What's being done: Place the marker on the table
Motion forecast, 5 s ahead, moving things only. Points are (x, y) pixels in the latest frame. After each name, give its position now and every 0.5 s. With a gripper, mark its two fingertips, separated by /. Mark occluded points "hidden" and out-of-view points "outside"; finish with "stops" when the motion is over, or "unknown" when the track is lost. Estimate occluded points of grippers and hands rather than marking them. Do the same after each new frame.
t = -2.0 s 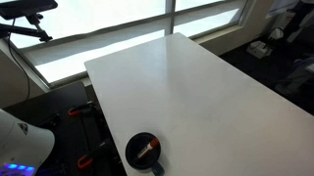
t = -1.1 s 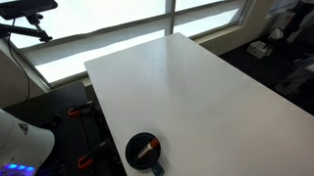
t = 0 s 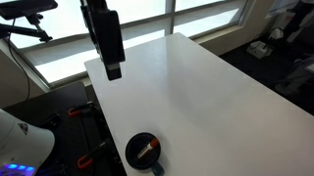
gripper: (117, 76)/(105, 53) (127, 91)/(114, 69) (131, 124)/(119, 99) (148, 149)/(136, 118) (157, 163)/(143, 132) (154, 168)/(139, 139) (158, 168)/(145, 145) (161, 168)/(146, 141) (162, 162)/(146, 136) (154, 155)/(143, 135) (152, 151)/(144, 138)

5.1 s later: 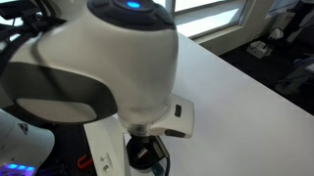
white marker with orange cap: (148, 148) (148, 148) (148, 148) hidden hidden hidden hidden (143, 139) (137, 108) (116, 96) (118, 101)
dark teal mug: (144, 153) (144, 153) (144, 153) (144, 155) (144, 161) stops
gripper: (152, 152)/(143, 137) (151, 154)/(143, 139) (149, 156)/(143, 145) (151, 166)/(144, 155) (149, 169)/(145, 164) (148, 168)/(145, 163) (150, 158)/(146, 154) (149, 137)/(145, 132) (140, 102)/(136, 100) (118, 92)/(114, 89) (124, 100)/(121, 97)

